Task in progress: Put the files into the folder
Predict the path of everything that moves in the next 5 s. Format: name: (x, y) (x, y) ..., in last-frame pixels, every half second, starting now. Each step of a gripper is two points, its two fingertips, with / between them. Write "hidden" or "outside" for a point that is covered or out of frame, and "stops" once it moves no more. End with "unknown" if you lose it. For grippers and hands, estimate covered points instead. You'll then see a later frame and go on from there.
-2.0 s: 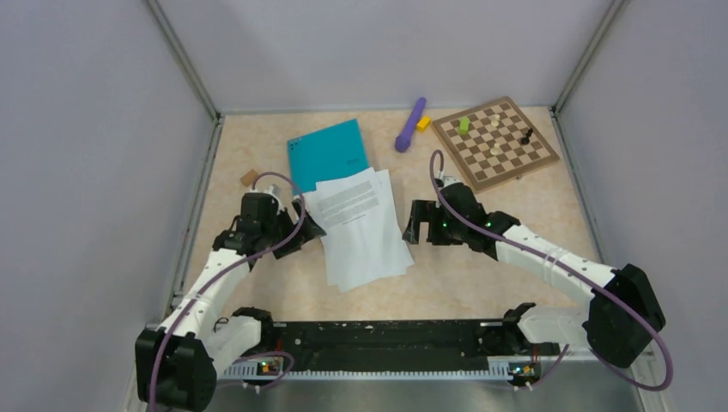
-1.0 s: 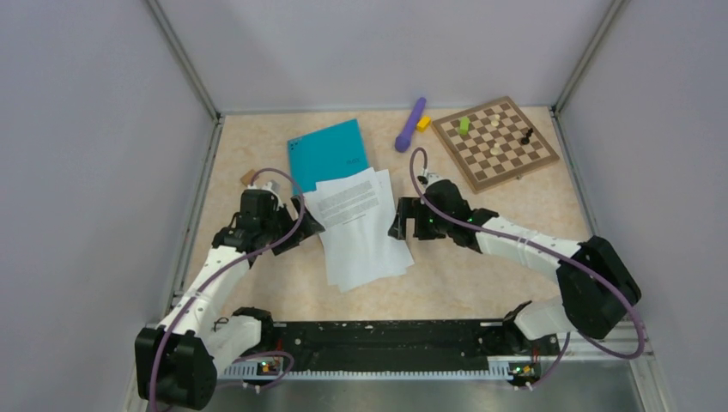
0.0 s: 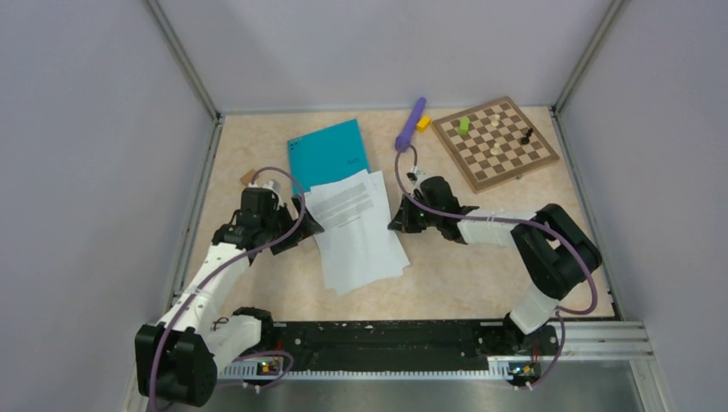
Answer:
stack of white printed sheets: (356, 231) (415, 213) (451, 234) (456, 239) stops
teal folder with black interior: (332, 172) (332, 172) (332, 172) (332, 172) (330, 170) (334, 167) (324, 178) (318, 187) (314, 193) (323, 204) (340, 216)
robot's left gripper: (297, 242)/(321, 229) (297, 223)/(323, 212) (316, 207)/(347, 216) (335, 203)/(361, 220) (334, 191)/(352, 202) (338, 179)/(338, 179) (303, 183)/(303, 183) (289, 187)/(289, 187) (283, 193)/(283, 193) (276, 202)/(276, 202) (255, 221)/(282, 208)
robot's right gripper: (389, 226)/(389, 226) (448, 213)/(449, 213) (487, 235)/(487, 235) (480, 220)/(513, 232) (480, 213)/(513, 225) (473, 212)/(507, 222) (419, 201)/(445, 209) (395, 206)/(416, 218) (375, 199)/(392, 211) (371, 206)/(371, 207) (403, 207)/(403, 207)

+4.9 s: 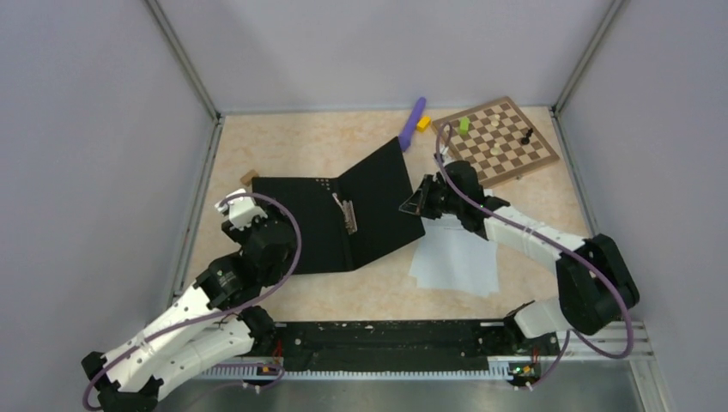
teal folder with black interior: (339, 216) (346, 216) (330, 227) (326, 231) stops
robot's left gripper: (254, 221)/(280, 208) (287, 209)/(315, 200) (292, 224)/(318, 211) (294, 232)/(318, 219) (300, 220)/(326, 209) (377, 211)/(403, 208) (415, 227)/(438, 222) (422, 228)/(445, 221) stops
robot's right gripper: (401, 207)/(401, 208) (408, 211)/(409, 211) (398, 226)/(398, 226) (396, 231)/(419, 236) (469, 198)/(499, 210) (483, 225)/(510, 243) (476, 218)/(500, 236) (464, 218)/(484, 236) (483, 223)/(507, 244) (473, 229)/(493, 250) (461, 226)/(475, 246)

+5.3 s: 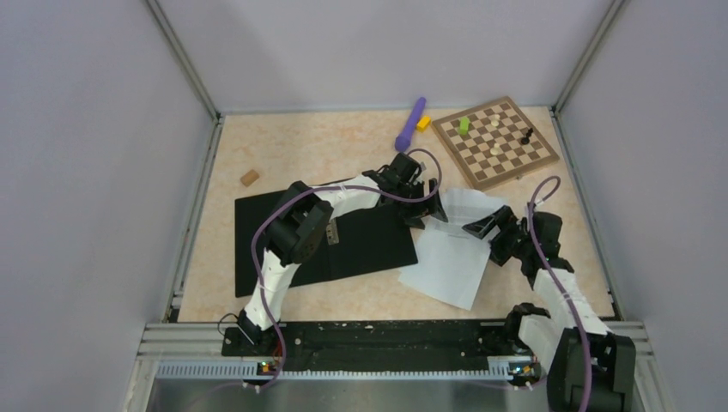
stack of white printed sheets: (453, 247) (453, 253) (452, 253) (460, 247) (434, 182) (406, 162) (387, 209) (391, 228) (400, 238) (414, 240) (422, 225)
teal folder with black interior: (325, 233) (325, 233) (325, 233) (325, 233) (325, 233) (325, 233) (325, 233) (326, 233) (333, 232) (348, 230) (358, 232)
robot's left gripper: (424, 227)/(446, 221) (426, 226)/(448, 220) (425, 225)/(448, 220) (425, 224)/(447, 219) (377, 170)/(400, 163) (302, 200)/(326, 187) (269, 229)/(294, 213) (284, 238)/(308, 223) (308, 226)/(331, 213) (329, 222)/(353, 212) (338, 228)/(363, 219)
robot's right gripper: (465, 226)/(477, 245) (463, 241)/(473, 259) (464, 235)/(470, 258) (473, 250)/(474, 250) (480, 147)/(480, 148) (396, 153)/(396, 153) (394, 196)/(394, 196) (404, 219)/(404, 219) (415, 229)/(415, 229) (429, 229)/(429, 229) (434, 217)/(434, 218)

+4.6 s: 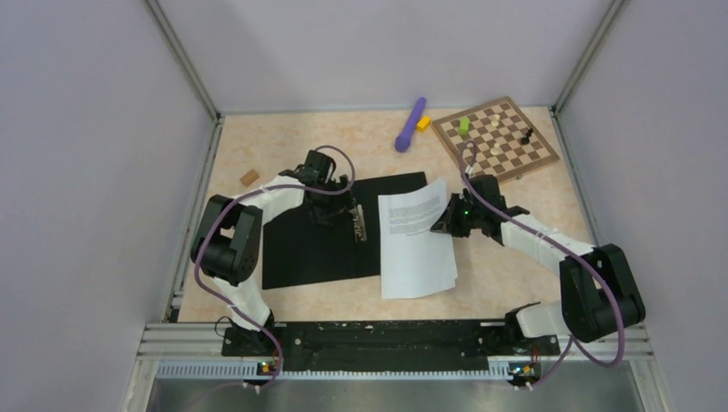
stack of white printed sheets: (417, 240) (423, 220) (416, 189) (414, 223) (412, 232) (408, 223) stops
robot's left gripper: (334, 223)/(358, 214) (336, 226)/(361, 218) (316, 213)/(341, 201) (305, 223)/(329, 212) (305, 229)/(329, 218) (306, 229)/(329, 218) (306, 229)/(329, 218) (306, 229)/(329, 218) (306, 229)/(329, 218) (325, 219)/(348, 209) (356, 186)/(377, 177)
robot's right gripper: (432, 228)/(432, 228) (431, 206)/(431, 206) (411, 179)/(412, 180) (424, 209)/(424, 209) (426, 222)/(426, 222) (422, 212)/(423, 213) (419, 208)/(420, 208) (415, 209)/(415, 210) (413, 210)/(417, 214) stops

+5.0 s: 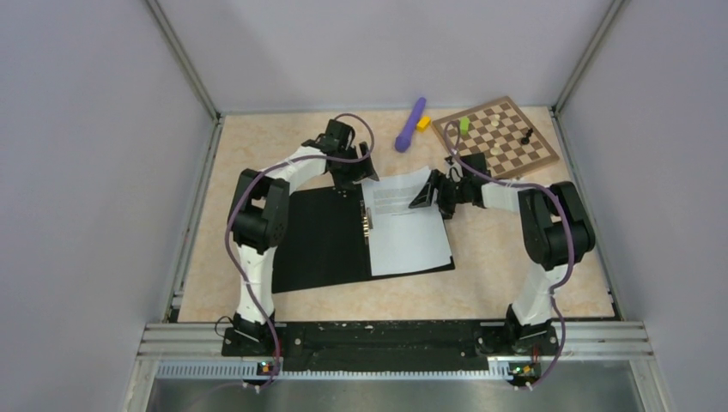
robot's left gripper: (355, 187)/(377, 178) (360, 180)/(381, 171) (360, 179)/(381, 171) (351, 176)/(374, 168) (312, 199)/(336, 189) (310, 217)/(334, 208) stops
robot's right gripper: (410, 207)/(422, 215) (415, 208)/(431, 216) (419, 220)/(436, 227) (420, 191)/(441, 198) (419, 181)/(441, 189) (409, 180)/(431, 186) (422, 180)/(447, 190) (419, 262)/(439, 282) (415, 255)/(432, 278) (413, 248)/(429, 271) (413, 245)/(430, 267)

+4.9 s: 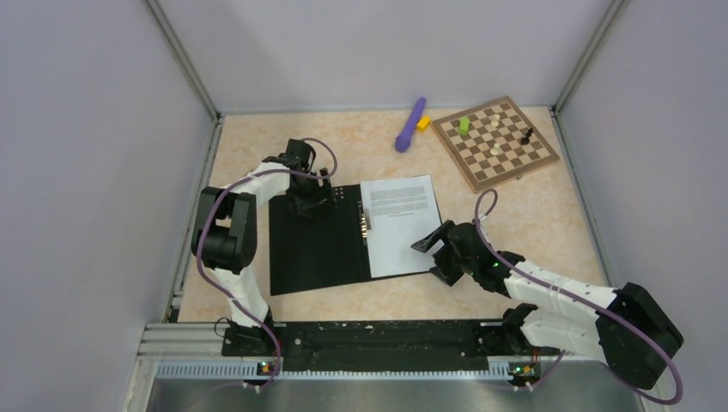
robot's left gripper: (312, 217)/(336, 208) (313, 217)/(337, 208) (312, 212)/(336, 202) (302, 224)/(326, 213) (302, 225)/(327, 214) (303, 227)/(327, 216) (305, 227)/(329, 217) (305, 227)/(329, 217) (305, 228)/(329, 217) (306, 228)/(329, 217) (296, 216)/(320, 206)
robot's right gripper: (413, 245)/(430, 268) (410, 219)/(431, 236) (400, 158)/(425, 168) (410, 163)/(436, 171) (406, 166)/(431, 173) (402, 166)/(427, 173) (408, 169)/(433, 175) (408, 174)/(433, 181) (402, 176)/(428, 183) (411, 154)/(440, 161) (378, 188)/(399, 187)

